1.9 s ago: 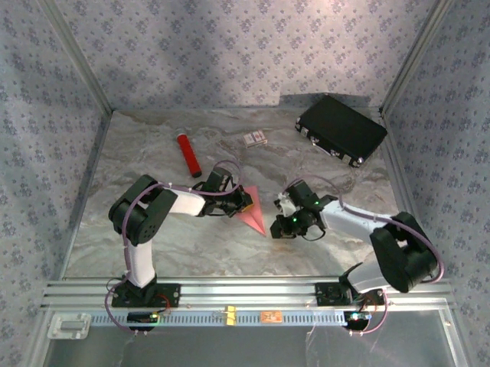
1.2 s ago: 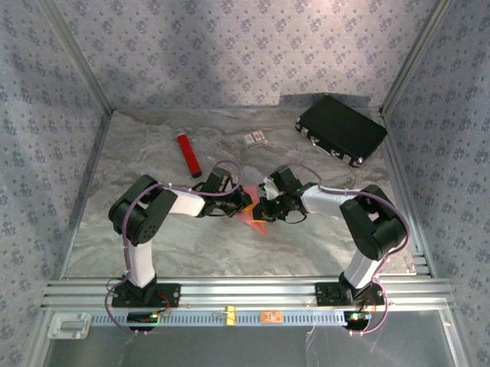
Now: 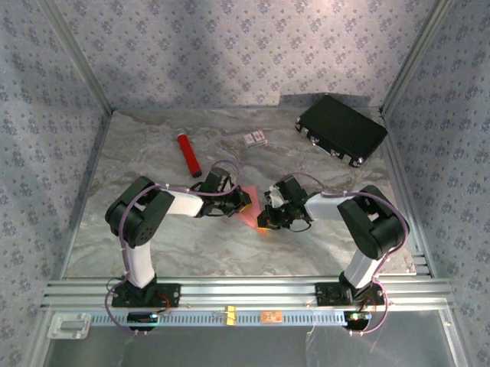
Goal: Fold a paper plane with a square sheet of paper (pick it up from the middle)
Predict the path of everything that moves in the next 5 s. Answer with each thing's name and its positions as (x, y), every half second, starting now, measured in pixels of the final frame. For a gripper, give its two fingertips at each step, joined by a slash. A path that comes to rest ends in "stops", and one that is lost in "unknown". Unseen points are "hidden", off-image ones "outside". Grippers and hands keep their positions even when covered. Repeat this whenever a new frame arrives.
robot's left gripper: (250, 204)/(251, 203) (254, 208)/(254, 208) (253, 210)/(254, 210) (253, 210)/(253, 210) (251, 208)/(251, 208) (244, 201)/(244, 201) (242, 200)/(242, 200) (249, 200)/(249, 200) (244, 195)/(244, 195) (237, 187)/(238, 187) (233, 181)/(234, 180)

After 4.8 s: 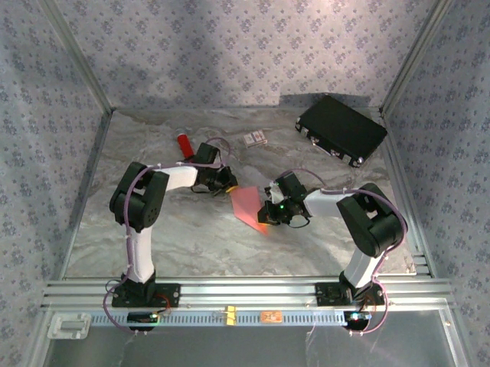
robot's left gripper: (236, 186)/(236, 186) (242, 177)/(243, 176) (251, 204)/(252, 203) stops

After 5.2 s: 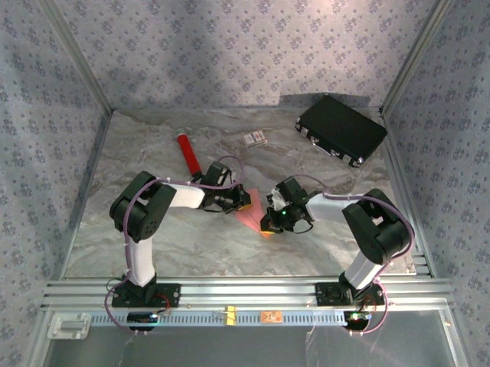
robot's left gripper: (251, 204)/(251, 204) (251, 204)/(251, 204) (251, 204)/(251, 204) (251, 204)/(251, 204) (251, 204)/(252, 203) (258, 209)/(258, 209) (262, 218)/(262, 218) (258, 214)/(258, 214) (244, 199)/(245, 199) (229, 188)/(231, 186) (252, 195)/(254, 194)
robot's right gripper: (261, 230)/(261, 230) (262, 231)/(262, 231) (266, 236)/(267, 236) (262, 223)/(262, 223) (262, 228)/(262, 228) (262, 228)/(262, 228) (262, 228)/(262, 228) (262, 227)/(262, 227) (262, 227)/(262, 227) (262, 227)/(262, 227) (265, 218)/(266, 218)

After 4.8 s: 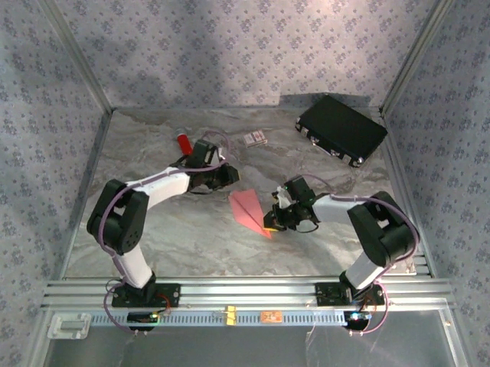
pink folded paper: (249, 211) (249, 211) (249, 211) (249, 211) (249, 211) (249, 211) (250, 211) (255, 208) (267, 196) (279, 184) (288, 178)
robot's left gripper: (235, 181)/(239, 179) (252, 204)/(255, 204) (251, 207)/(253, 206) (251, 206)/(253, 205) (251, 206)/(252, 205) (251, 206)/(252, 205) (251, 206)/(253, 205) (244, 192)/(252, 188) (225, 187)/(235, 181) (213, 191)/(223, 184) (203, 199)/(214, 191)
robot's right gripper: (263, 227)/(263, 227) (269, 223)/(272, 225) (269, 236)/(275, 239) (269, 236)/(275, 240) (266, 232)/(271, 235) (264, 229)/(270, 232) (266, 227)/(268, 228) (269, 226)/(269, 226) (280, 214)/(281, 214) (292, 209)/(293, 209) (301, 202)/(302, 202)

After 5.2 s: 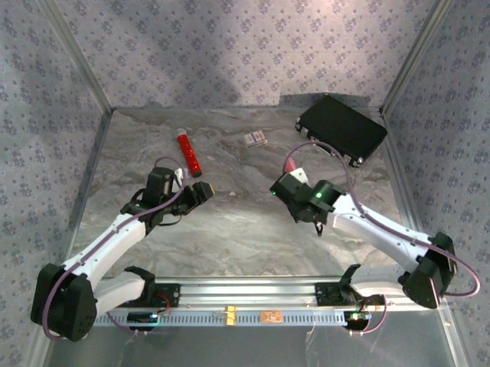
pink folded paper: (292, 177) (268, 207) (264, 213) (264, 213) (264, 215) (264, 216) stops
robot's left gripper: (201, 201)/(212, 192) (194, 197)/(204, 188) (194, 202)/(204, 192) (210, 205)/(215, 200) (213, 206)/(218, 201) (224, 203)/(227, 200) (259, 200)/(260, 200) (257, 210)/(258, 210) stops
robot's right gripper: (307, 201)/(308, 201) (280, 221)/(281, 220) (251, 226)/(262, 222) (264, 215)/(266, 216) (263, 224)/(264, 225) (258, 219)/(261, 221) (283, 209)/(287, 211) (278, 216)/(283, 220) (273, 220)/(279, 225) (271, 224)/(277, 230) (269, 226)/(275, 231)

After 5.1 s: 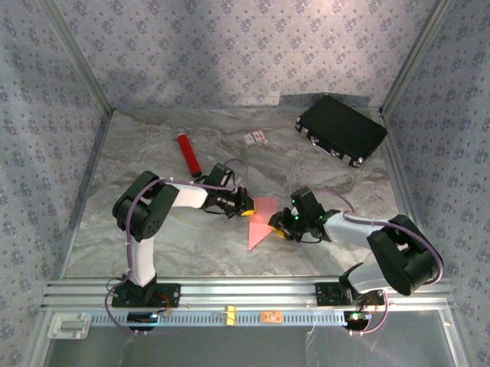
robot's right gripper: (269, 225)/(274, 231) (268, 217)/(273, 222) (270, 217)/(276, 222) (269, 213)/(274, 217) (268, 208)/(273, 211) (270, 210)/(271, 211) (271, 216)/(272, 216) (270, 216)/(272, 217) (267, 211)/(271, 214) stops

